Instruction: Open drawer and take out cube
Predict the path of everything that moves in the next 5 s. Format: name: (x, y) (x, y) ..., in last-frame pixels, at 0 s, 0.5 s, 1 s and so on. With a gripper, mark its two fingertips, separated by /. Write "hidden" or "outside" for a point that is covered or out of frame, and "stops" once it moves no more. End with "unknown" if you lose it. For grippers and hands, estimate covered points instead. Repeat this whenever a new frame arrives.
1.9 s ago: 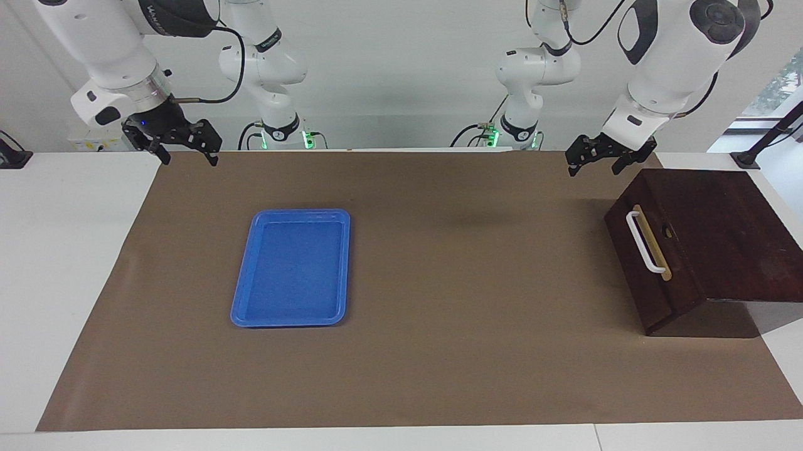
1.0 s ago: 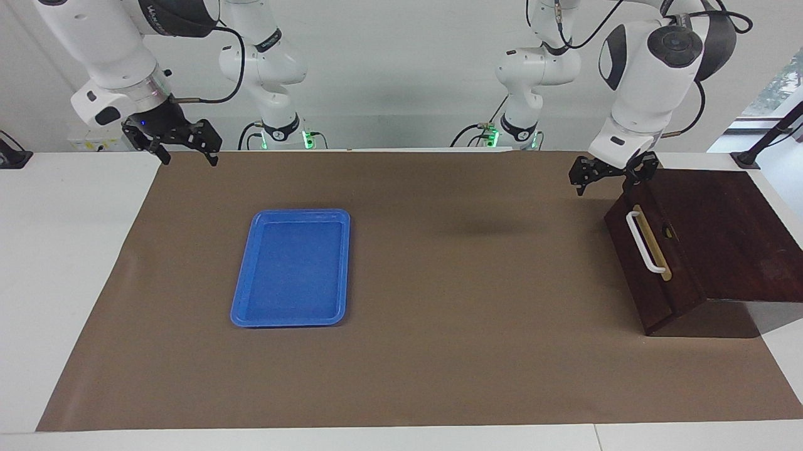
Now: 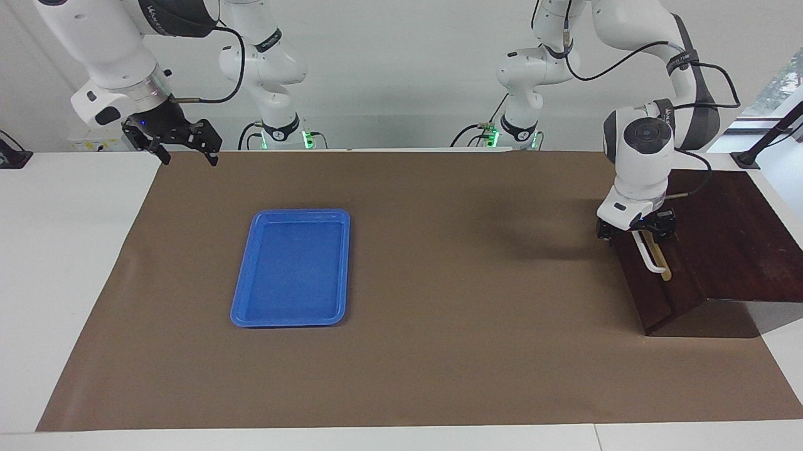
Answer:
wooden drawer with white handle: (698, 248) (698, 248) (686, 248) (666, 248) (653, 248) stops
yellow cube: hidden hidden (654, 239) (645, 240) (632, 241) stops
robot's left gripper: (613, 244)/(655, 240) (603, 247)/(643, 244) (591, 248)/(631, 248) (569, 249)/(609, 250) (556, 248)/(595, 251) (554, 242)/(593, 244) (557, 218)/(599, 217) (600, 213)/(628, 193) (599, 209)/(623, 187) (634, 211)/(644, 184) (643, 254)/(639, 222)

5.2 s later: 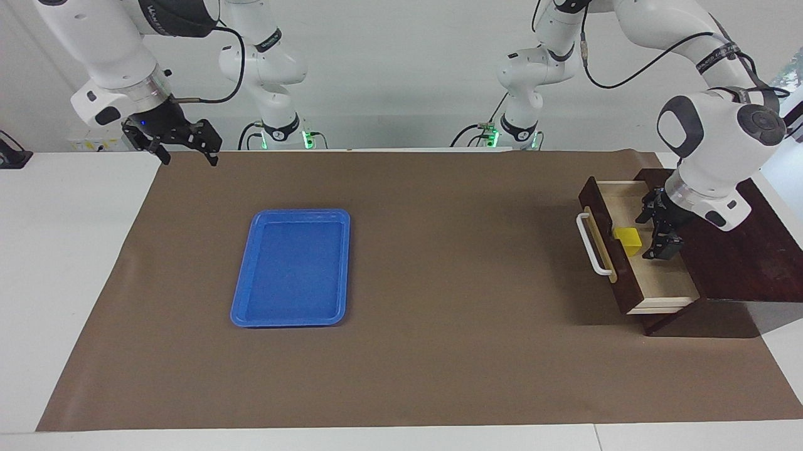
yellow cube: (627, 241) (627, 241) (627, 239) (606, 236) (560, 230) (515, 225) (482, 219) (468, 217) stops
robot's left gripper: (649, 256)/(641, 224) (642, 256)/(633, 223) (636, 257)/(628, 226) (638, 253)/(630, 234) (648, 240)/(638, 219) (551, 241)/(540, 221) (484, 229)/(479, 210) (477, 229)/(473, 210) stops
robot's right gripper: (169, 161)/(213, 162) (169, 161)/(213, 162) (169, 161)/(213, 162) (169, 161)/(213, 162) (169, 160)/(214, 161) (172, 160)/(216, 161) (216, 165)/(249, 171) (307, 180)/(325, 201) (391, 195)/(400, 222) (428, 207)/(436, 237) (448, 208)/(455, 240)

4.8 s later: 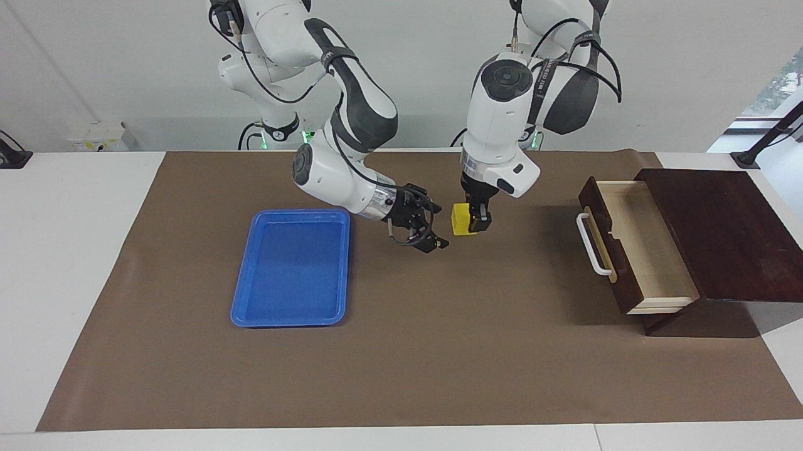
wooden drawer with white handle: (647, 248) (647, 248) (647, 248) (647, 248) (647, 248) (647, 248) (647, 248) (647, 248) (647, 248) (648, 248) (677, 248)
yellow cube: (464, 218) (464, 218) (464, 218) (464, 218) (464, 218) (463, 218) (460, 219) (442, 233) (360, 270) (312, 288) (315, 284)
robot's left gripper: (474, 231)/(470, 211) (474, 231)/(470, 211) (474, 231)/(471, 212) (474, 231)/(471, 212) (474, 231)/(471, 212) (473, 231)/(469, 212) (478, 235)/(472, 208) (498, 241)/(492, 207) (566, 256)/(561, 223) (598, 248)/(593, 217) (634, 247)/(629, 215)
robot's right gripper: (440, 212)/(446, 244) (457, 202)/(465, 234) (459, 203)/(467, 235) (458, 204)/(466, 236) (459, 209)/(465, 236) (461, 217)/(464, 236) (461, 217)/(464, 236) (446, 228)/(448, 248) (360, 269)/(357, 290) (316, 286)/(314, 305) (317, 283)/(317, 300)

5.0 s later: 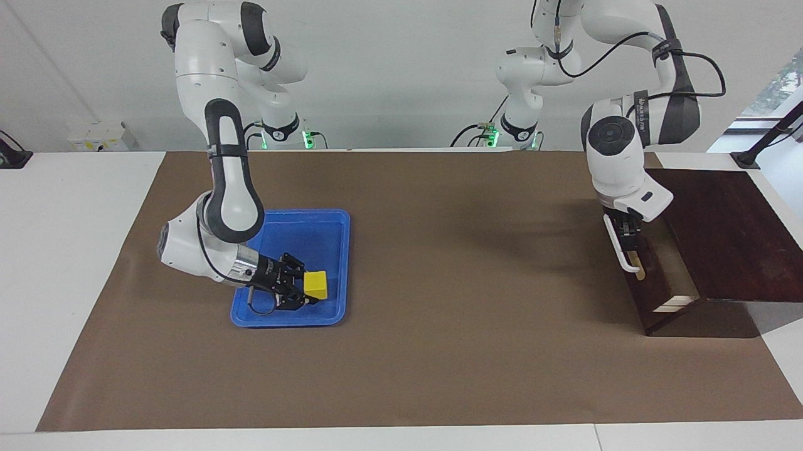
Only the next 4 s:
wooden drawer with white handle: (675, 248) (698, 248) stops
robot's left gripper: (631, 247)/(626, 215) (657, 247)/(651, 215) (644, 249)/(641, 217) (604, 215)/(613, 186) (594, 180)/(622, 161) (607, 167)/(638, 154) (592, 162)/(627, 153) (577, 169)/(615, 164) unknown
robot's right gripper: (317, 283)/(317, 301) (319, 280)/(320, 298) (316, 273)/(317, 303) (312, 256)/(315, 289) (260, 220)/(282, 241) (204, 186)/(248, 185) (192, 159)/(238, 157) (185, 161)/(230, 159) unknown

